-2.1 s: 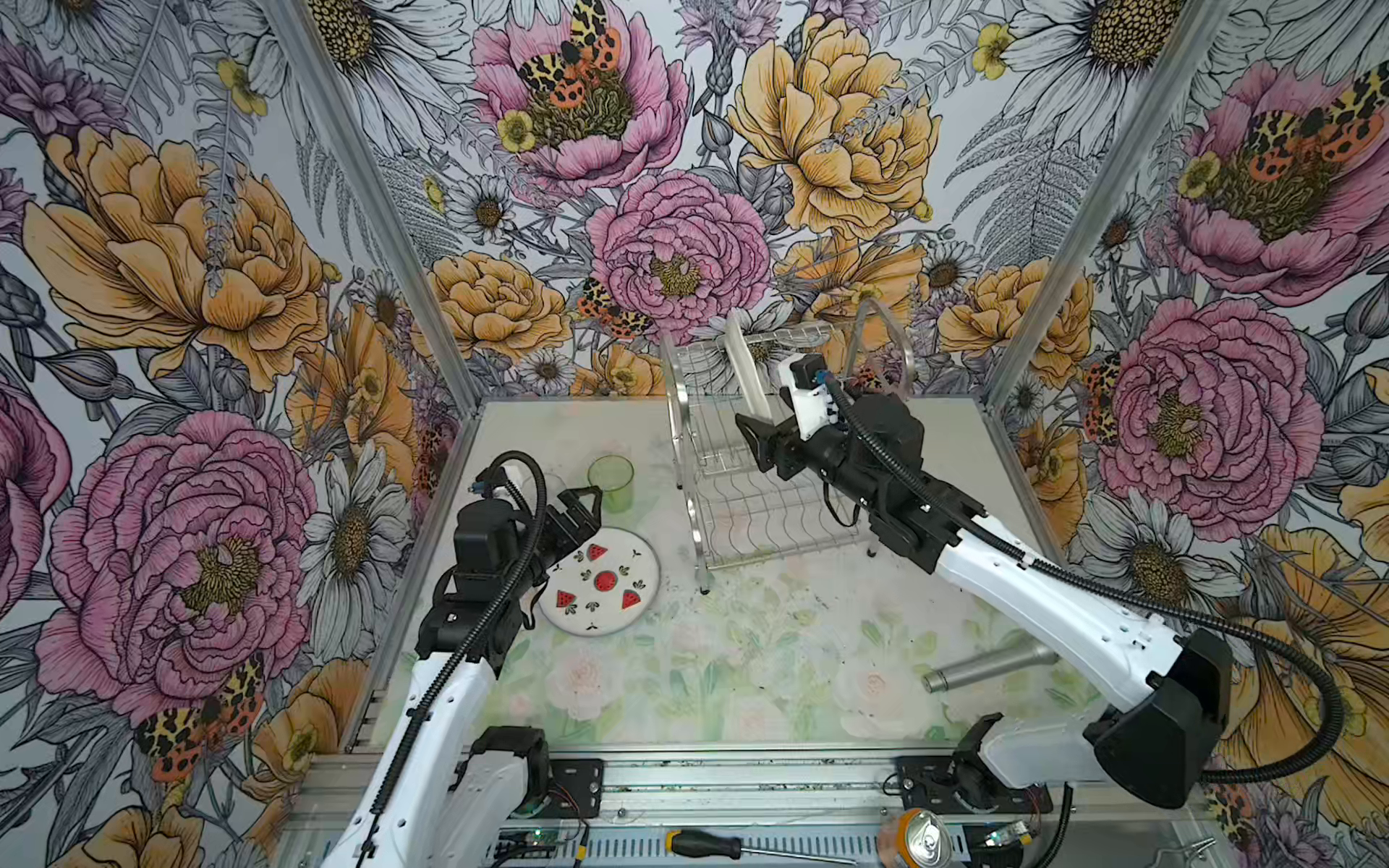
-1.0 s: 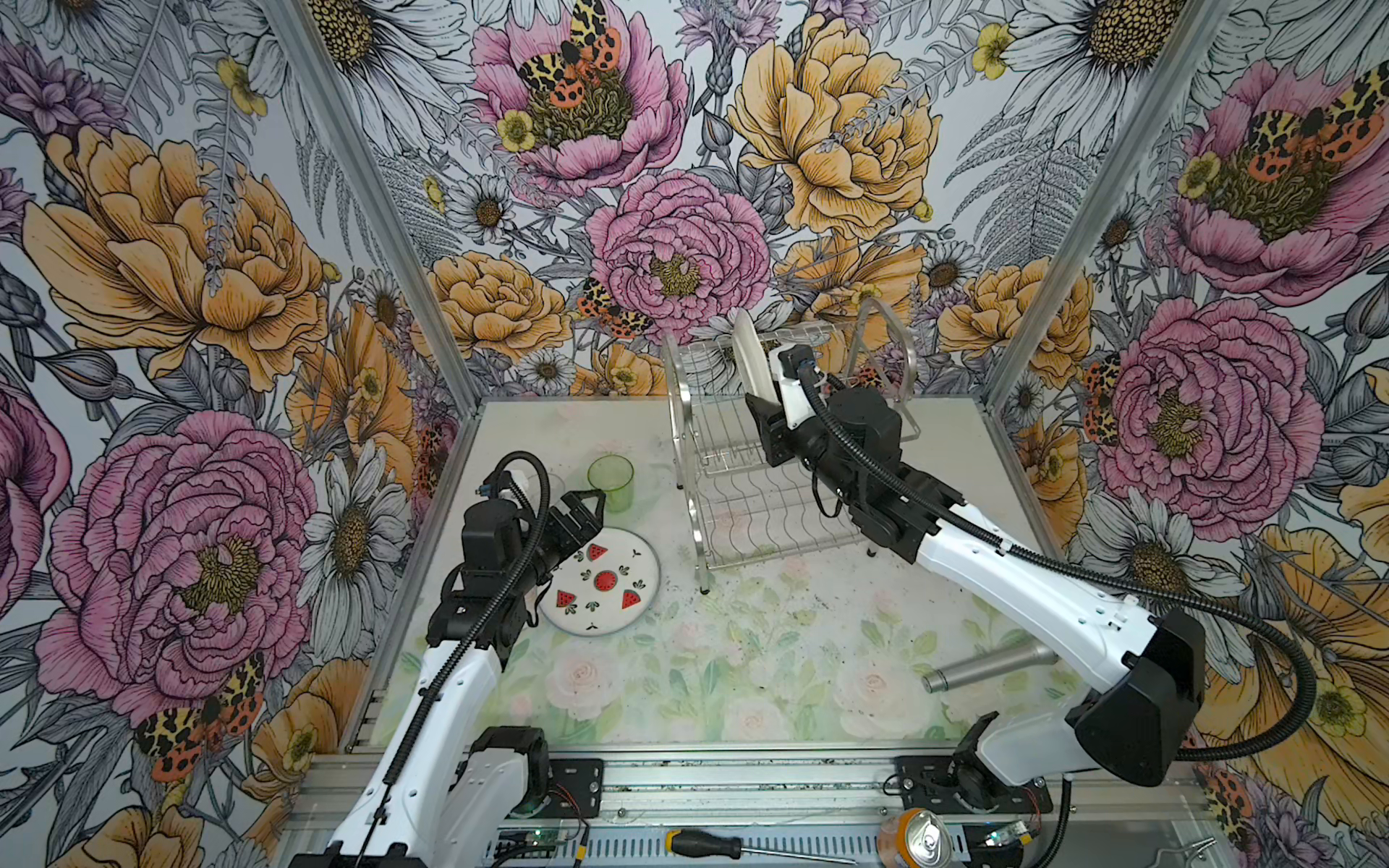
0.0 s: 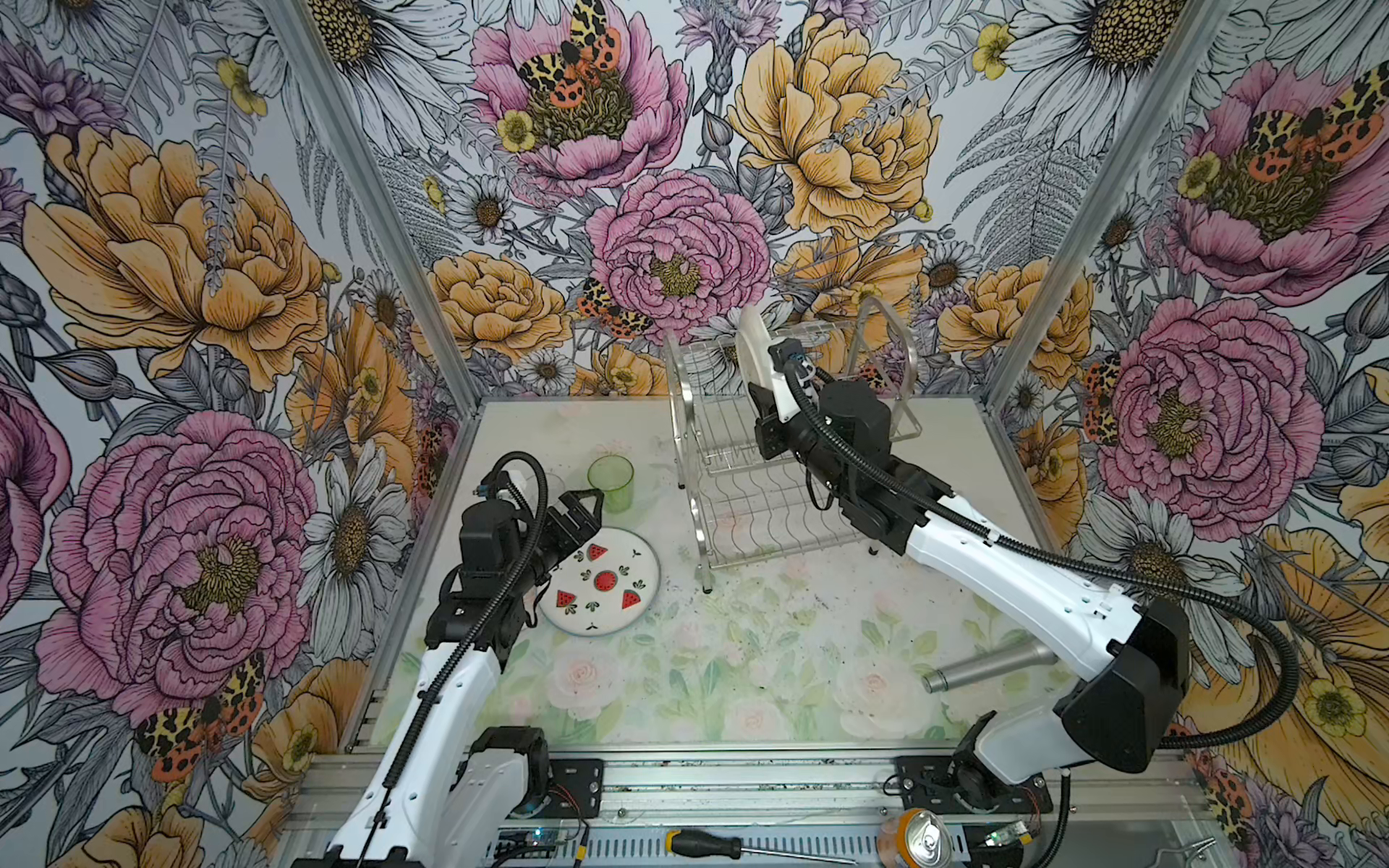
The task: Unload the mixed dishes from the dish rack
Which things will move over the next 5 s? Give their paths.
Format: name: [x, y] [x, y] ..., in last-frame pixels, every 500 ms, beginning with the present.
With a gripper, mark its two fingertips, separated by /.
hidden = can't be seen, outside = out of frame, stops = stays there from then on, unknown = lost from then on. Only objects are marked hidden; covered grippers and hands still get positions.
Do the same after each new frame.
cream plate with floral print: [757, 362] [754, 362] [757, 356] [766, 349] [748, 407] [727, 457] [699, 492] [678, 508] [665, 516] [660, 520] [648, 513]
robot's left gripper: [564, 523]/[600, 494] [563, 522]/[599, 493] [560, 521]/[597, 492] [558, 516]/[593, 489] [552, 518]/[587, 496] [547, 505]/[574, 489] [546, 491]/[563, 488] [569, 495]/[581, 490] [597, 499]/[607, 489] [624, 509]/[626, 506] [606, 503]/[608, 501]
robot's right gripper: [754, 385]/[763, 381] [751, 385]/[760, 380] [748, 384]/[757, 378] [759, 382]/[768, 374] [725, 451]/[734, 440] [732, 498]/[740, 487] [702, 529]/[707, 520] [682, 547]/[684, 539] [664, 557]/[664, 551] [665, 556]/[663, 550] [660, 559]/[661, 536]

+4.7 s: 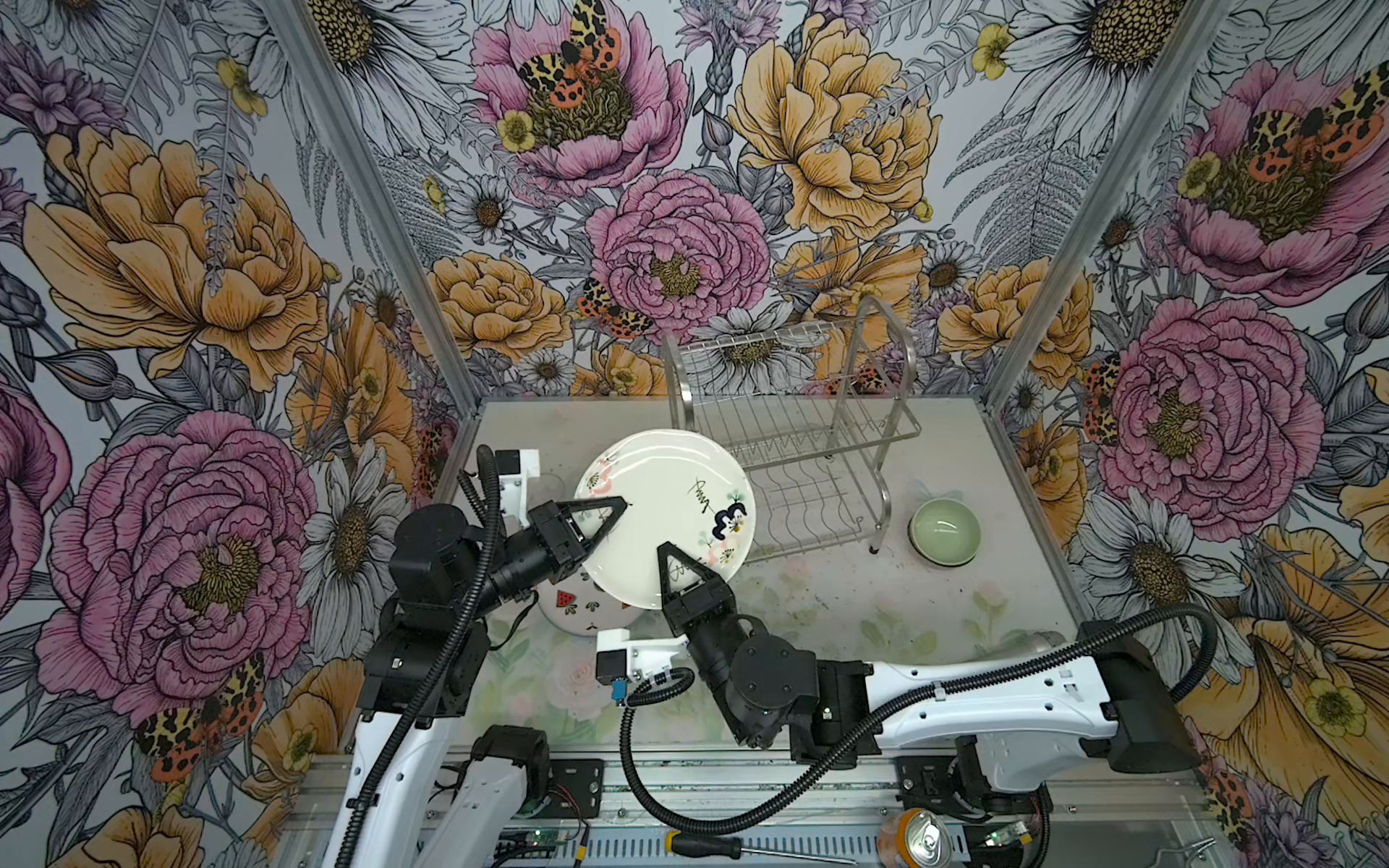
cream plate with floral print: [662, 519] [638, 508] [610, 485] [578, 498] [578, 513] [594, 529] [599, 551] [607, 564] [609, 567] [595, 577] [595, 577]
robot's left gripper: [623, 507]/[625, 504] [598, 494]/[599, 492] [566, 477]/[569, 474] [542, 503]/[546, 498] [550, 515]/[554, 510] [562, 521]/[567, 516] [569, 548]/[574, 543] [577, 569]/[582, 564] [581, 566]/[585, 562] [551, 599]/[573, 572] [540, 590]/[581, 556]
robot's right gripper: [666, 554]/[664, 548] [675, 556]/[688, 523] [818, 485]/[893, 442] [898, 453]/[988, 425] [898, 399]/[981, 382] [980, 354]/[1061, 353] [999, 372]/[1073, 382] [979, 396]/[1047, 406] [972, 408]/[1038, 419] [963, 409]/[1029, 418] [950, 442]/[1012, 453]

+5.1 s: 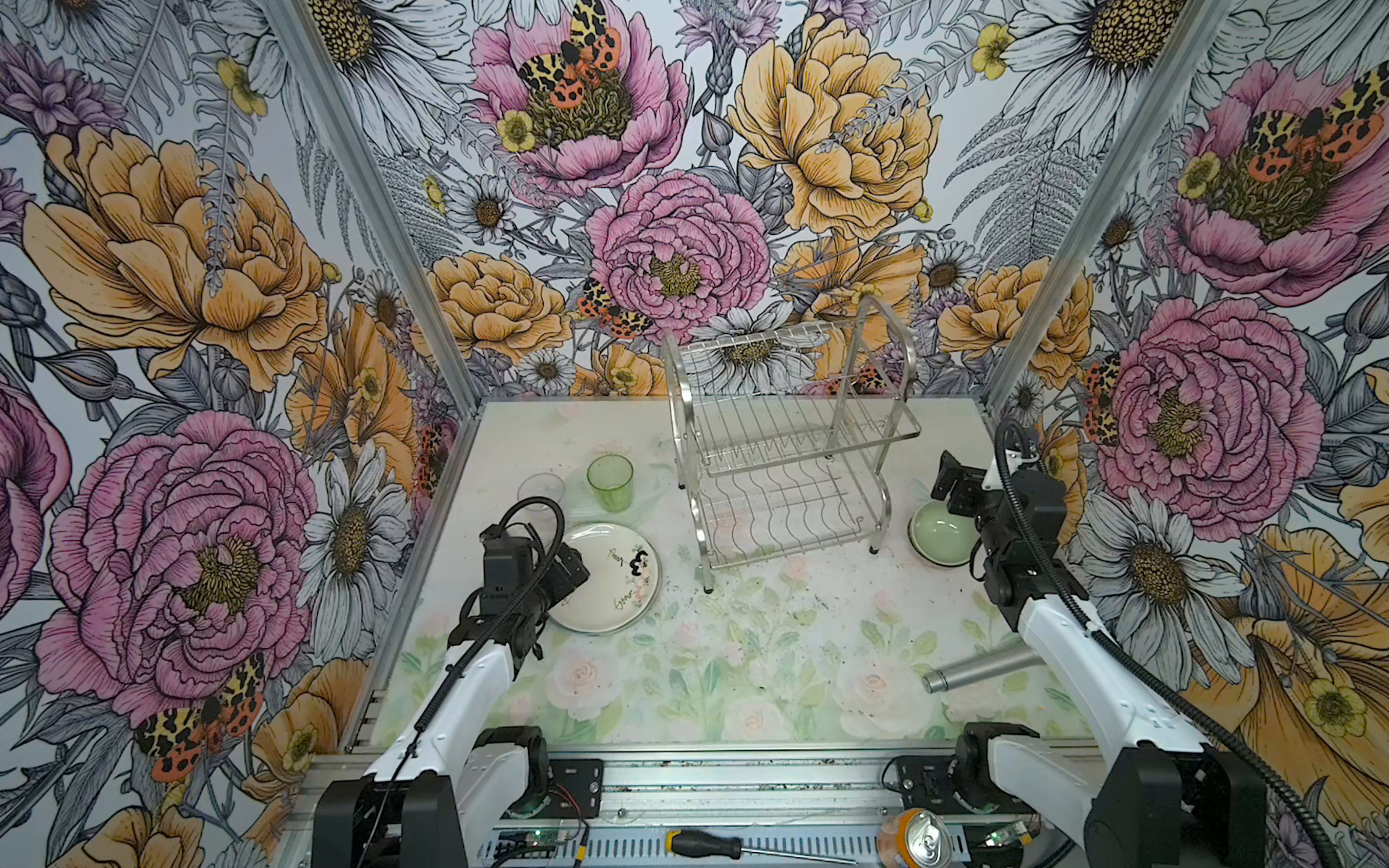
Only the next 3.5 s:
robot's left gripper: [533, 588]/[577, 555] [499, 565]/[546, 531] [490, 541]/[540, 511] [483, 537]/[534, 509] [485, 523]/[537, 499] [477, 520]/[528, 496] [510, 518]/[564, 507] [515, 504]/[570, 494]
robot's right gripper: [945, 454]/[1007, 465] [935, 485]/[994, 498] [935, 490]/[995, 504] [931, 501]/[989, 516] [929, 505]/[986, 521] [919, 501]/[975, 512] stops

